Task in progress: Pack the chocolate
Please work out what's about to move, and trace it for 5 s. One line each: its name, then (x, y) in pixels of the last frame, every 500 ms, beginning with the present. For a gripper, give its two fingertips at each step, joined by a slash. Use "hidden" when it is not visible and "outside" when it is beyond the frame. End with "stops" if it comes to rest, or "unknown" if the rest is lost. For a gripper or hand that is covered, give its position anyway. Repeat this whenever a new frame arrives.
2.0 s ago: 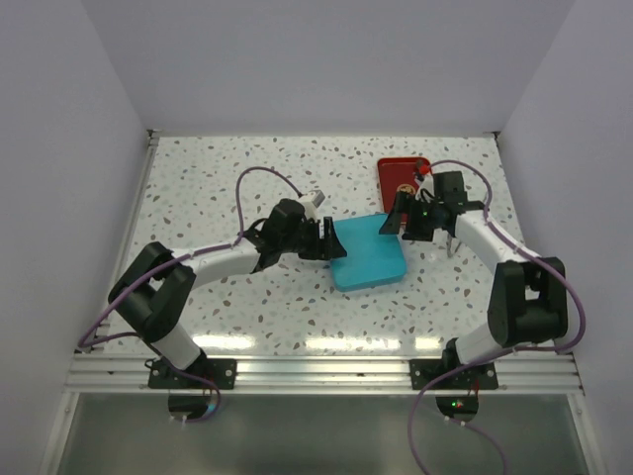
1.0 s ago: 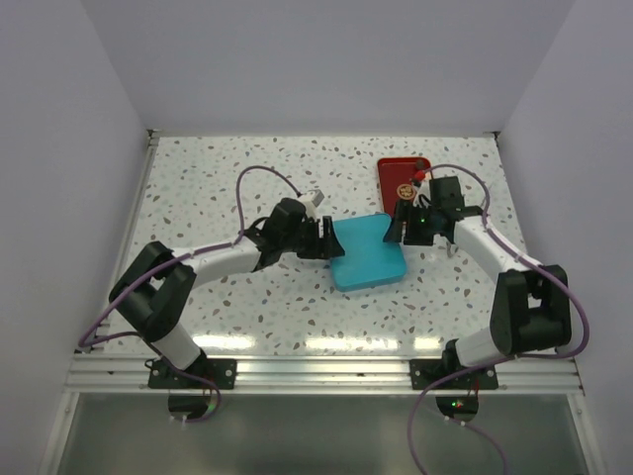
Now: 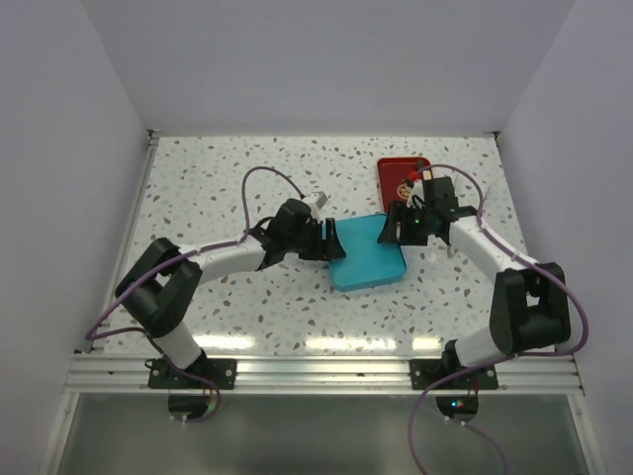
robot's left gripper: (327, 254)/(345, 255) (328, 252)/(346, 253) (328, 252)/(347, 253) (329, 252)/(348, 254) (329, 250)/(348, 251) (330, 249)/(349, 251) (329, 245)/(349, 247) (328, 242)/(349, 245) stops

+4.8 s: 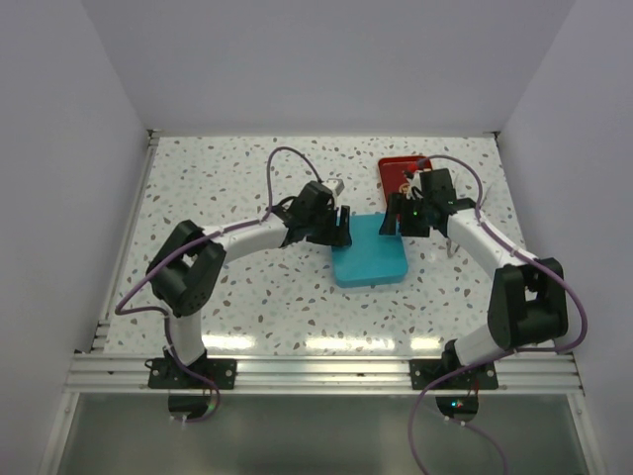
robot's left gripper: (331, 239)/(351, 242) (331, 236)/(354, 240) (326, 232)/(354, 235) (306, 211)/(335, 213) (231, 182)/(262, 177) (206, 178)/(241, 174) (201, 175)/(237, 172) (200, 174)/(236, 171) (211, 186)/(246, 184) (270, 232)/(303, 234) (290, 244)/(322, 249)
robot's right gripper: (381, 232)/(401, 233) (380, 232)/(401, 233) (380, 228)/(404, 230) (386, 216)/(415, 218) (433, 196)/(465, 205) (449, 192)/(481, 204) (454, 191)/(487, 203) (454, 190)/(487, 203) (451, 193)/(483, 205) (418, 223)/(449, 231) (406, 242)/(437, 247)

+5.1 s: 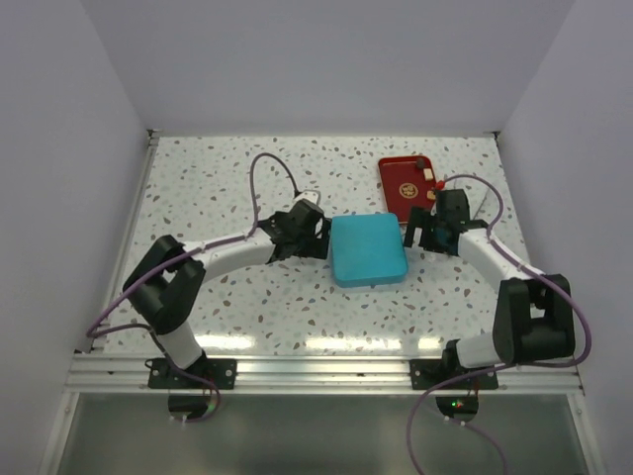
robot's left gripper: (291, 244)/(323, 249) (297, 247)/(328, 253) (298, 244)/(329, 250) (298, 244)/(329, 250) (299, 244)/(330, 250) (299, 244)/(330, 250) (300, 243)/(331, 249) (310, 239)/(341, 245) (308, 238)/(339, 244) (310, 242)/(341, 248) (331, 237)/(359, 244)
robot's right gripper: (406, 243)/(437, 248) (406, 244)/(437, 249) (406, 244)/(437, 249) (405, 243)/(436, 247) (404, 242)/(435, 247) (404, 241)/(435, 246) (405, 239)/(436, 244) (397, 237)/(427, 242) (397, 235)/(428, 239) (395, 238)/(423, 243) (388, 241)/(415, 246)

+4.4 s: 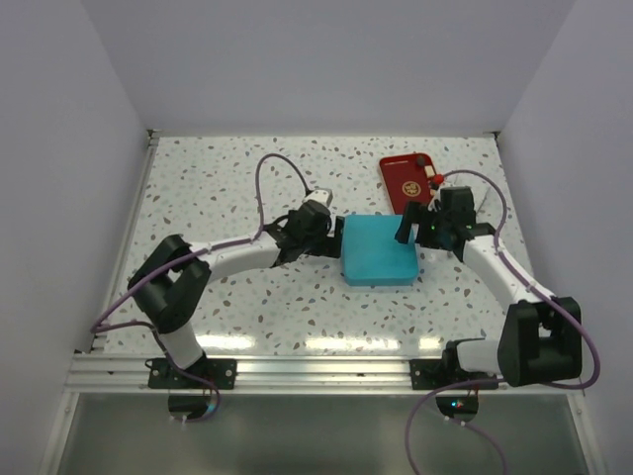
robot's left gripper: (309, 241)/(340, 247) (329, 237)/(358, 244) (334, 242)/(362, 248) (343, 243)/(369, 249) (344, 244)/(371, 249) (346, 240)/(373, 245) (346, 240)/(373, 245) (336, 249)/(364, 254) (338, 252)/(360, 256) (346, 256)/(356, 257) (345, 258)/(350, 258)
robot's right gripper: (396, 236)/(425, 241) (389, 240)/(416, 245) (387, 242)/(414, 248) (387, 242)/(414, 247) (387, 242)/(414, 247) (387, 241)/(414, 247) (387, 240)/(414, 246) (389, 239)/(416, 244) (393, 245)/(420, 249) (393, 255)/(421, 259) (393, 255)/(421, 259)

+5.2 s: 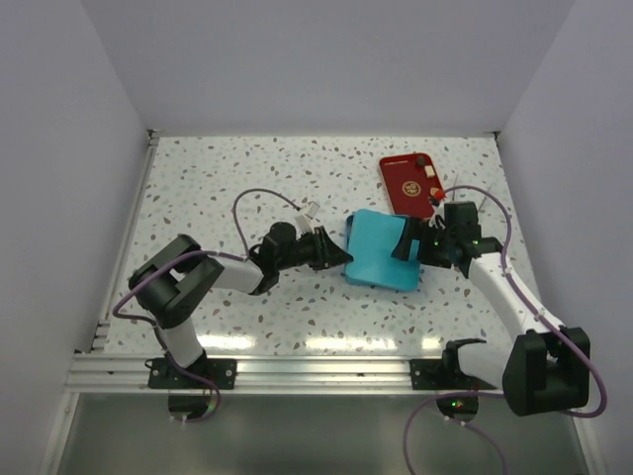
robot's right gripper: (393, 254)/(420, 259) (392, 255)/(419, 260) (389, 246)/(416, 252) (385, 236)/(411, 242) (388, 236)/(415, 242) (389, 241)/(416, 249) (390, 244)/(414, 254) (388, 239)/(410, 249) stops

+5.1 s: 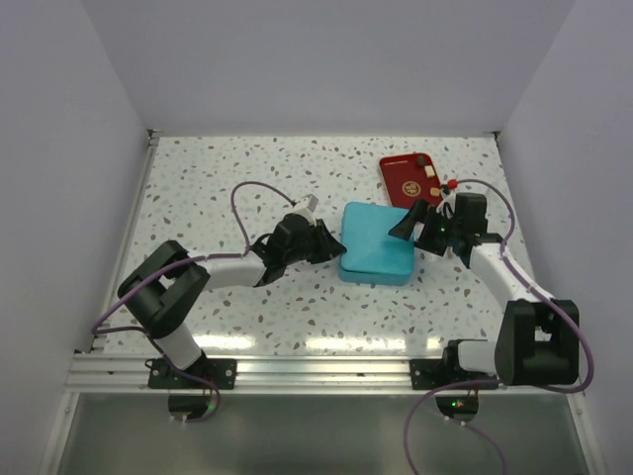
robot's left gripper: (341, 249)/(345, 249) (340, 249)/(344, 249) (341, 249)/(345, 249) (341, 251)/(345, 250) (339, 254)/(343, 253) (335, 255)/(343, 254) (334, 256)/(344, 255) (323, 247)/(346, 245) (324, 220)/(350, 218) (322, 217)/(348, 215) (326, 221)/(351, 219)

